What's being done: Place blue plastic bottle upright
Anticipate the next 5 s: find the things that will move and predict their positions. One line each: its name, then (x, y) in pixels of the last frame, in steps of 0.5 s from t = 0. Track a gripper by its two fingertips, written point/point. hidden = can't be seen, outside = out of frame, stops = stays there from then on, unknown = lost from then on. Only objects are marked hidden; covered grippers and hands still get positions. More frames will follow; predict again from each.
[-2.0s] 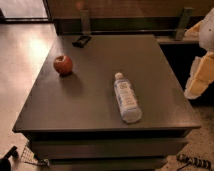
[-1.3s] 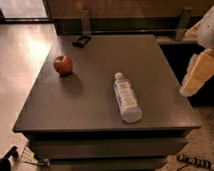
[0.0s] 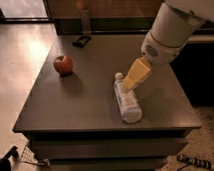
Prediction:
robot gripper with yellow fingers: (124, 90)/(164, 57) (123, 89)/(166, 61) (121, 88)/(169, 65) (108, 92)/(160, 70) (102, 96)/(155, 76) (105, 96)/(157, 81) (106, 96)/(157, 88) (105, 97)/(155, 92) (101, 100)/(148, 94) (112, 101)/(138, 95) (115, 101)/(134, 96)

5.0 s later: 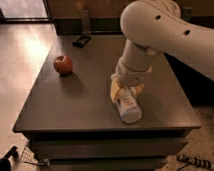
clear plastic bottle with blue label: (125, 100) (126, 97) (127, 89) (130, 74) (133, 59) (136, 48) (136, 47) (135, 55) (131, 63) (128, 69) (125, 72)
robot gripper with yellow fingers: (115, 101)/(134, 96) (116, 99)/(135, 93) (116, 92)/(135, 85) (120, 76)/(135, 69) (124, 61)/(134, 53) (127, 51)/(133, 42) (129, 52)/(134, 43) (128, 65)/(133, 54) (125, 74)/(130, 61) (122, 80)/(127, 66) (120, 84)/(126, 70)

